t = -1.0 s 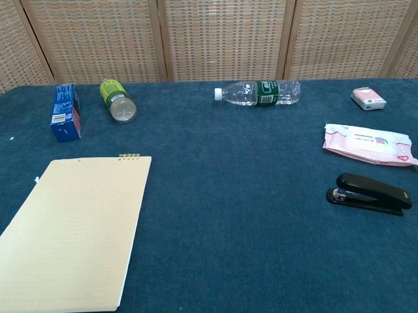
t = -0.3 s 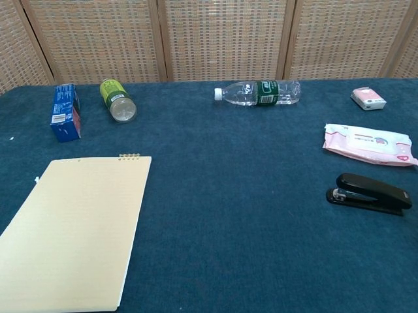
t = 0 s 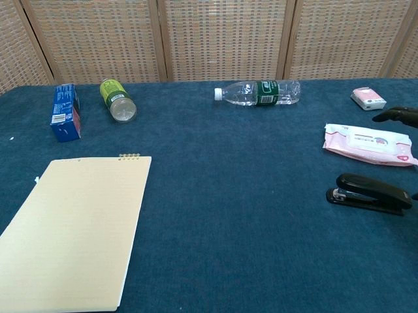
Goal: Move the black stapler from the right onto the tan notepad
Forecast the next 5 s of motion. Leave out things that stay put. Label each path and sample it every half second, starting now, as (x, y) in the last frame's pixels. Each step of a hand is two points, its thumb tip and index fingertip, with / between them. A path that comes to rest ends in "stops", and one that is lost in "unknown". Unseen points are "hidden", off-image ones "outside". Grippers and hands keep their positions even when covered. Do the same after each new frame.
black stapler: (370, 194) (370, 194) (370, 194) (368, 191) (346, 173) (253, 175) (178, 213) (169, 234) (162, 244) stops
right robot hand: (412, 197)/(373, 119) (385, 205)/(360, 165) (373, 211)/(358, 181) (370, 208)/(361, 181) (350, 192)/(339, 162) (266, 189)/(239, 160) (197, 217)/(157, 198) (187, 235)/(151, 225) (188, 232)/(129, 223) (243, 193)/(159, 165) (356, 131)/(294, 66)

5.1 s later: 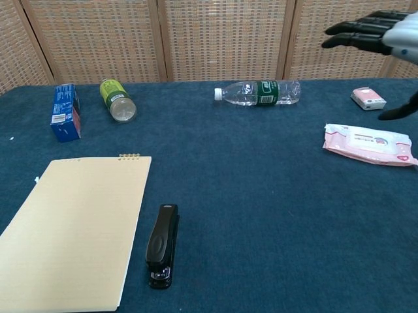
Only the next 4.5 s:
black stapler: (162, 245) (162, 245) (162, 245) (162, 245) (162, 245) (162, 245) (168, 242) (145, 208) (79, 194) (58, 197)
left robot hand: outside (35, 190)/(95, 98) (111, 230)/(186, 200) (137, 241)/(189, 234) (142, 245)/(193, 239) (150, 253)/(201, 250) (158, 254)/(192, 246) (138, 222)/(164, 212) (77, 214)/(98, 200) (49, 220)/(84, 198)

